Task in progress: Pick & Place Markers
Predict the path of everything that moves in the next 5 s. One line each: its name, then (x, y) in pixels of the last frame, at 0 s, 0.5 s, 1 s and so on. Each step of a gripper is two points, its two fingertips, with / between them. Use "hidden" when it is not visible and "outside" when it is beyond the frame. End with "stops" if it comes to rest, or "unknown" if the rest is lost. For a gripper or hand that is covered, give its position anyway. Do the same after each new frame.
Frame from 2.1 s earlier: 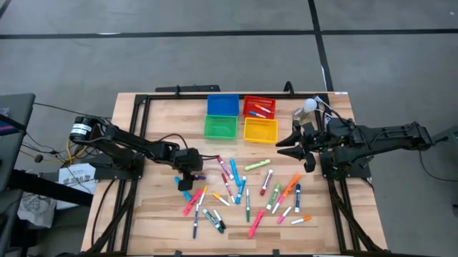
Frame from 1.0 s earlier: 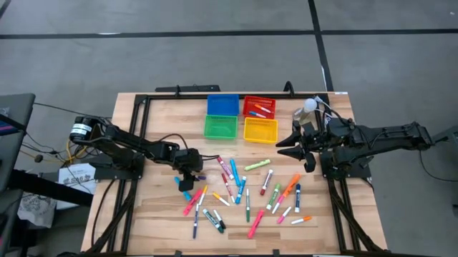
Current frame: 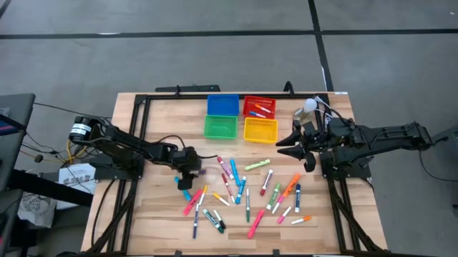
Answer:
white marker with purple cap: (198, 173) (198, 173) (198, 172) (205, 161) (215, 140) (215, 130) stops
robot's left gripper: (198, 169)/(198, 177) (198, 171)/(197, 175) (198, 172)/(198, 174) (208, 161)/(208, 163) (218, 136)/(219, 138) (217, 127)/(217, 129) stops
robot's right gripper: (277, 150)/(276, 146) (277, 148)/(276, 144) (277, 148)/(276, 144) (276, 148)/(275, 144) (255, 152)/(254, 148) (230, 149)/(230, 141) (223, 138)/(223, 130) (223, 134)/(223, 126) (216, 133)/(217, 126) (213, 135)/(213, 127) (213, 133)/(213, 129)

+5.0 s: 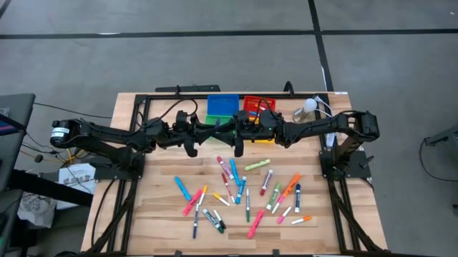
white marker with purple cap: (216, 129) (216, 129) (216, 129) (217, 127) (224, 116) (246, 92) (254, 91) (255, 99) (256, 106) (258, 109) (258, 111)
robot's left gripper: (218, 128)/(218, 129) (218, 128)/(218, 130) (218, 126)/(218, 132) (208, 120)/(208, 130) (196, 124)/(197, 134) (194, 127)/(195, 137) (194, 128)/(195, 136) (194, 128)/(195, 137) (194, 129)/(195, 138) (194, 135)/(195, 143) (194, 134)/(195, 143)
robot's right gripper: (213, 133)/(213, 129) (213, 132)/(213, 131) (213, 132)/(213, 131) (213, 131)/(213, 131) (223, 115)/(223, 115) (245, 96)/(245, 96) (251, 95)/(252, 95) (257, 107)/(258, 106) (261, 111)/(262, 111) stops

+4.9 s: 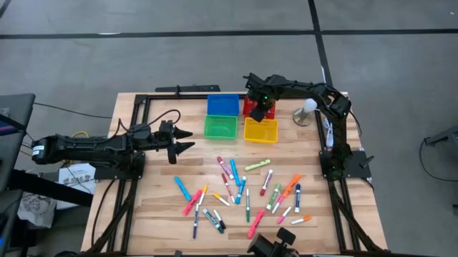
robot's left gripper: (194, 134)/(195, 143) (194, 134)/(195, 143) (194, 134)/(195, 143) (195, 136)/(195, 144) (195, 144)/(194, 152) (212, 158)/(211, 166) (214, 183)/(216, 189) (211, 191)/(215, 194) (211, 186)/(216, 187) (207, 193)/(214, 196) (201, 194)/(208, 198)
robot's right gripper: (262, 111)/(264, 109) (260, 109)/(262, 106) (244, 123)/(245, 121) (240, 161)/(239, 158) (259, 154)/(259, 151) (287, 147)/(286, 144) (303, 144)/(302, 141) stops

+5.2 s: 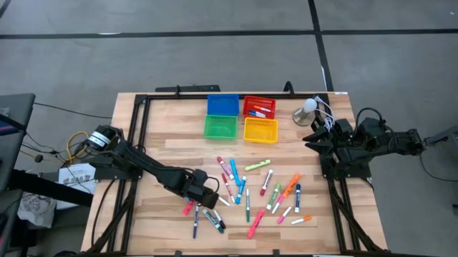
white marker with yellow cap: hidden hidden hidden hidden (203, 195) (203, 195) (203, 194) (206, 186) (213, 172) (220, 158) (231, 140)
robot's left gripper: (201, 195)/(208, 199) (202, 197)/(210, 200) (202, 195)/(210, 199) (204, 192)/(211, 196) (204, 192)/(211, 197) (204, 192)/(211, 197) (204, 193)/(209, 197) (206, 192)/(207, 193) (209, 181)/(211, 182) (223, 153)/(225, 154) (233, 138)/(234, 139)
robot's right gripper: (304, 144)/(303, 141) (304, 144)/(303, 141) (304, 144)/(303, 141) (304, 144)/(303, 141) (304, 144)/(303, 141) (304, 144)/(303, 141) (304, 144)/(303, 141) (304, 144)/(303, 141) (304, 144)/(303, 141) (297, 145)/(296, 142) (267, 147)/(266, 143)

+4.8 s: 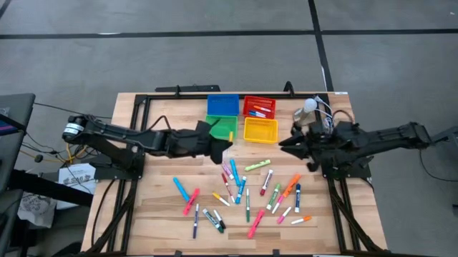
white marker with yellow cap: (230, 141) (232, 137) (233, 134) (233, 133) (233, 132) (233, 132) (233, 132) (233, 132) (234, 127) (242, 114) (254, 97)
robot's left gripper: (231, 141)/(233, 142) (234, 134)/(235, 135) (234, 133)/(235, 134) (234, 132)/(236, 133) (234, 131)/(236, 132) (234, 131)/(236, 132) (234, 130)/(235, 132) (233, 129)/(237, 133) (222, 126)/(226, 134) (204, 127)/(208, 134) (199, 131)/(204, 139)
robot's right gripper: (279, 148)/(277, 145) (253, 146)/(252, 138) (237, 145)/(235, 137) (235, 143)/(233, 136) (229, 142)/(228, 135) (229, 139)/(228, 133) (229, 137)/(229, 136) (229, 135)/(229, 134) (230, 132)/(230, 132) (239, 115)/(239, 114) (254, 91)/(255, 91)

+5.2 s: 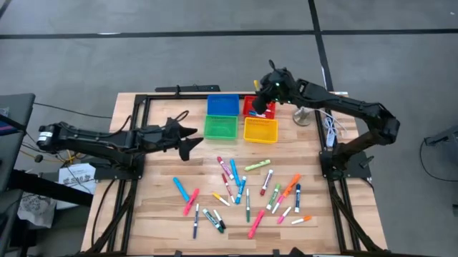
white marker with yellow cap: (258, 90) (257, 95) (258, 100) (257, 105) (257, 108) (256, 111) stops
robot's left gripper: (198, 129)/(203, 138) (190, 127)/(194, 135) (188, 130)/(192, 139) (188, 130)/(192, 139) (188, 130)/(192, 139) (189, 130)/(192, 140) (189, 131)/(193, 140) (189, 131)/(193, 140) (192, 137)/(194, 145) (201, 146)/(202, 155) (222, 167)/(222, 177)
robot's right gripper: (257, 93)/(257, 92) (255, 102)/(255, 102) (258, 105)/(259, 104) (260, 108)/(261, 108) (261, 111)/(262, 110) (260, 112)/(261, 111) (258, 112)/(262, 107) (256, 102)/(259, 97) (270, 117)/(273, 112) (285, 125)/(287, 121) (295, 129)/(295, 124)

